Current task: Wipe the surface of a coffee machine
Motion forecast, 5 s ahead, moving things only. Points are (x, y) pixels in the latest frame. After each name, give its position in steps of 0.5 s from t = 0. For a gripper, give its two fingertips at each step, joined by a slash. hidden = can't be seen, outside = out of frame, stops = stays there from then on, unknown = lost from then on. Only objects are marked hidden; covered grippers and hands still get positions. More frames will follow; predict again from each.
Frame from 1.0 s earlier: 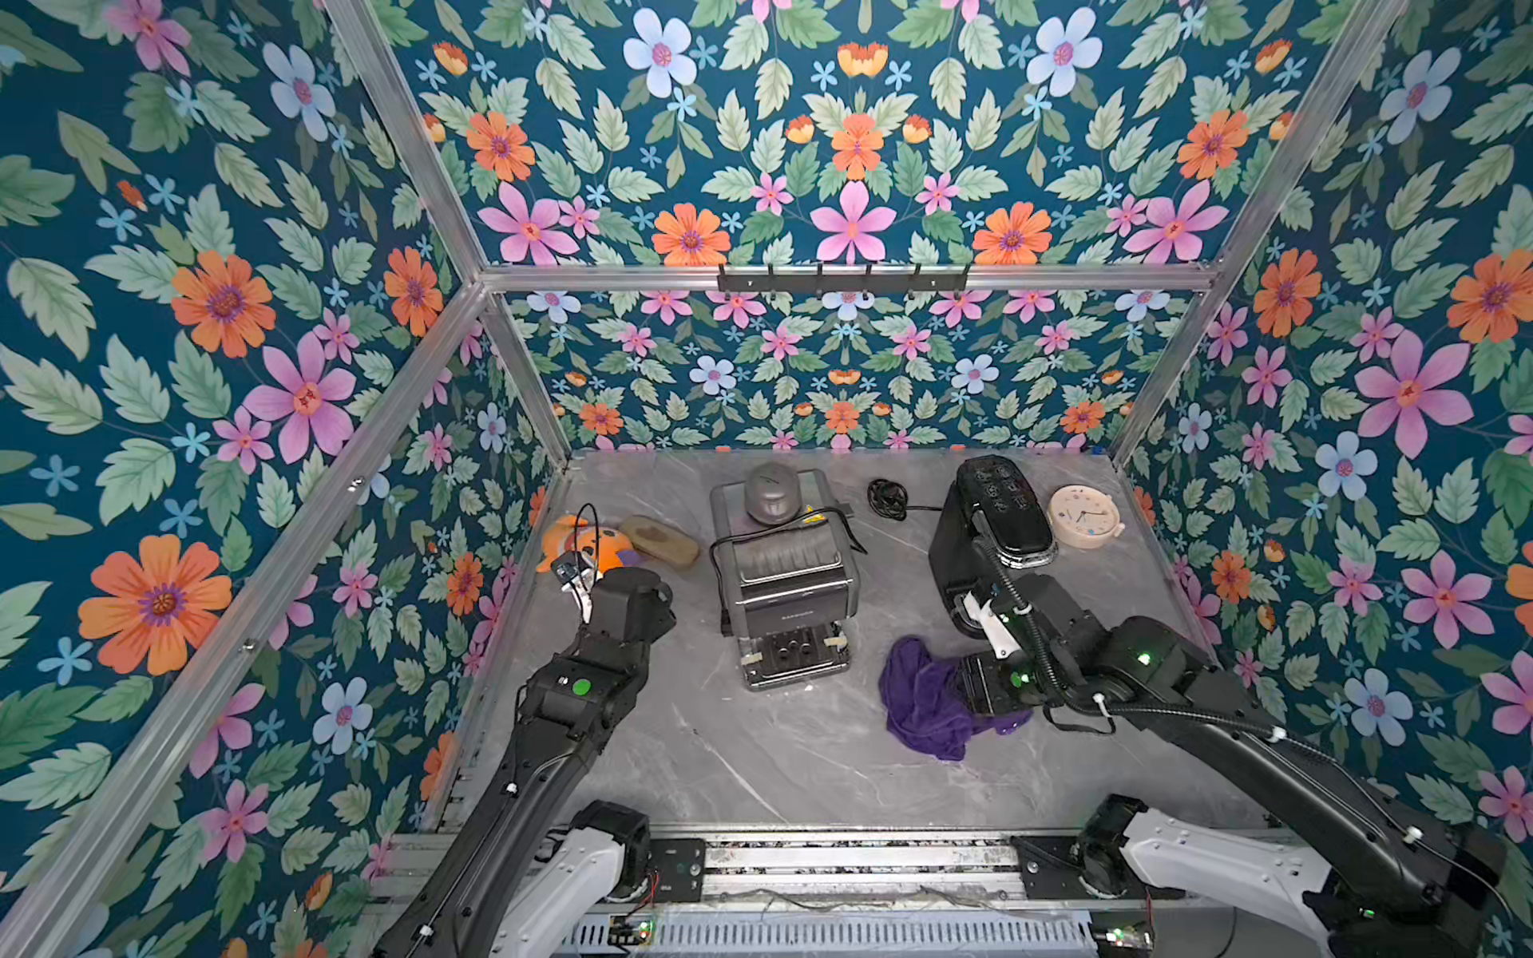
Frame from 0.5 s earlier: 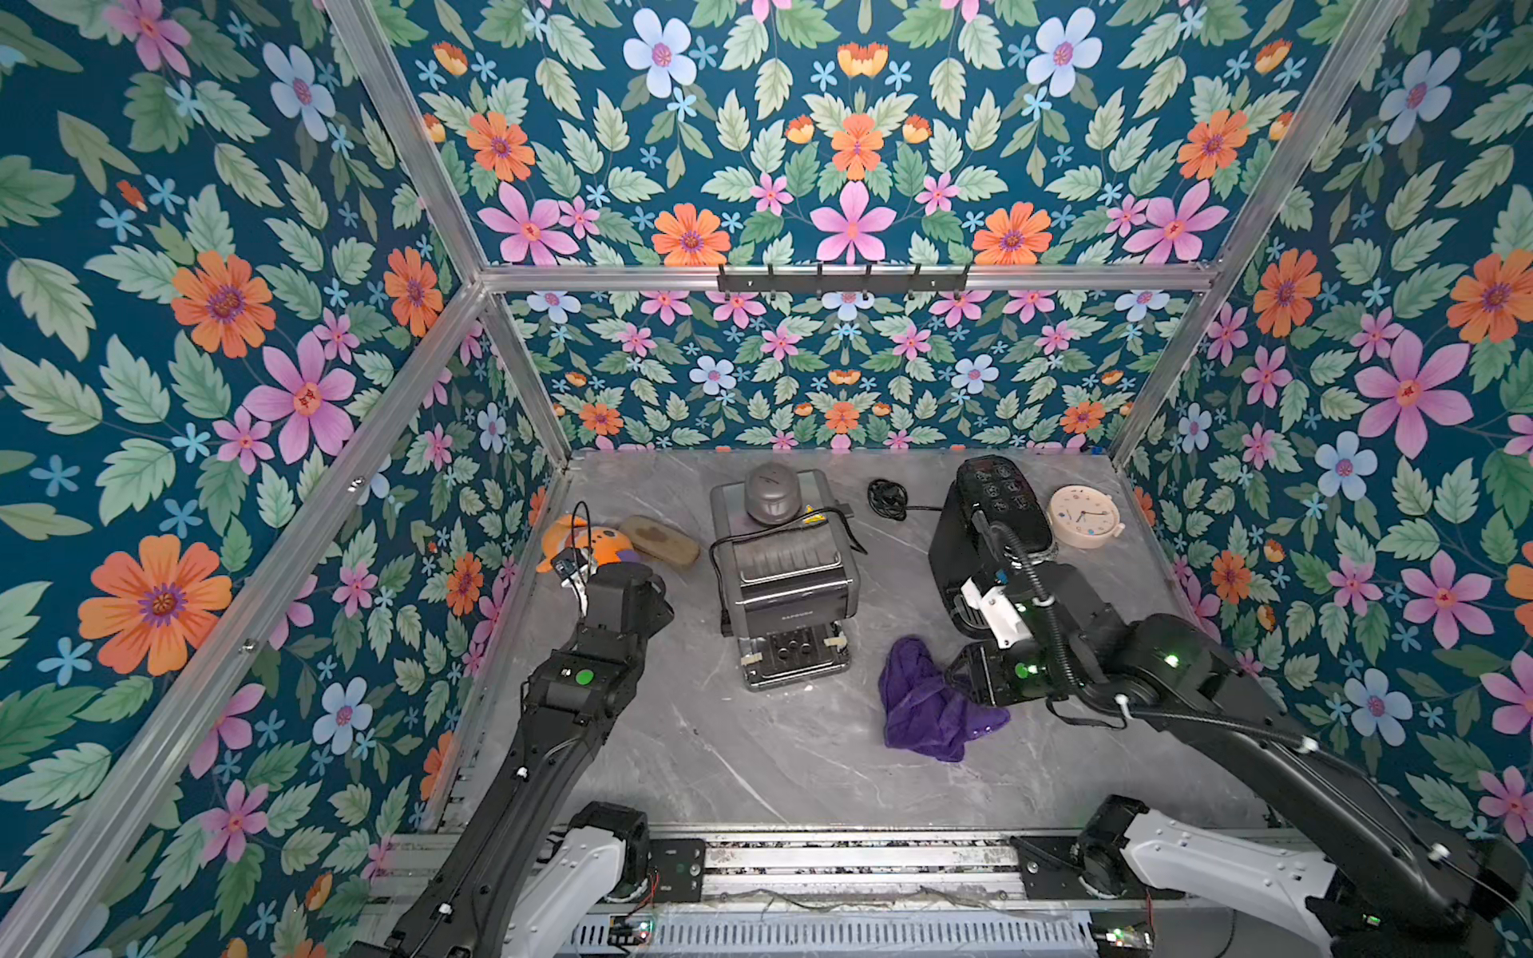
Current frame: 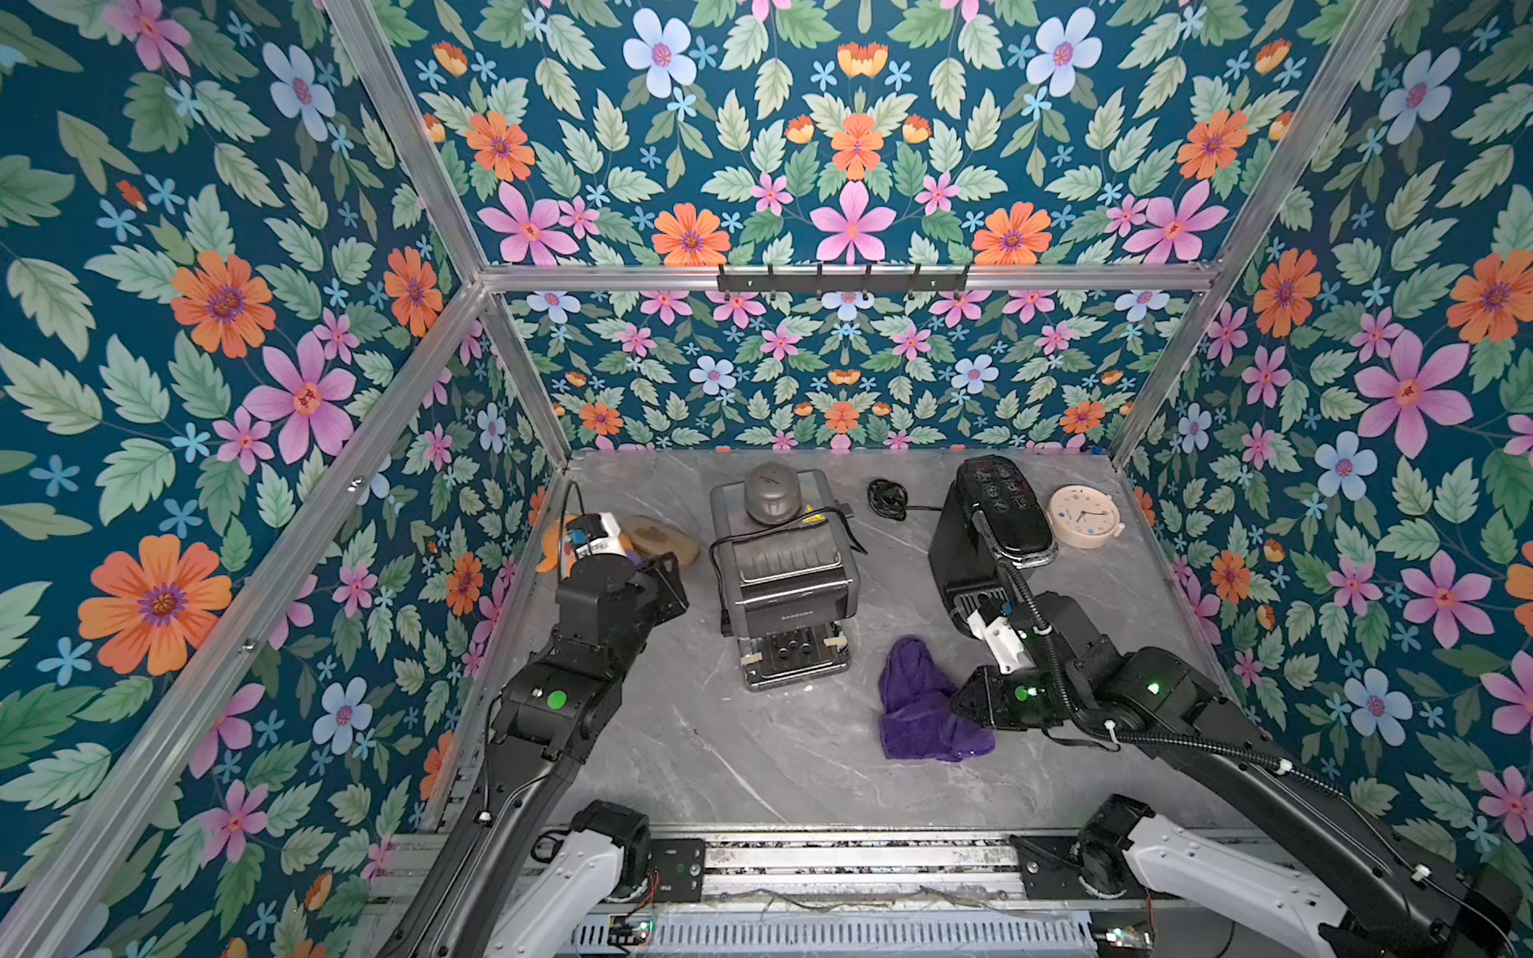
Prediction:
robot's left gripper: (650, 570)/(671, 559) (875, 623)/(900, 639) (920, 691)/(939, 703) (916, 711)/(916, 712) (901, 711)/(902, 711) (946, 616)/(947, 616) (511, 555)/(563, 529) (552, 670)/(592, 643) (588, 592)/(633, 578) (592, 583)/(649, 570) (604, 580)/(661, 572)
robot's right gripper: (948, 703)/(956, 703) (957, 690)/(960, 690) (969, 690)/(972, 691) (974, 667)/(983, 669) (1008, 635)/(1022, 636) (1056, 569)/(1076, 572) (1164, 599)/(1204, 627) (1113, 639)/(1156, 664) (1094, 605)/(1135, 625) (1050, 580)/(1099, 589) (1042, 577)/(1100, 590)

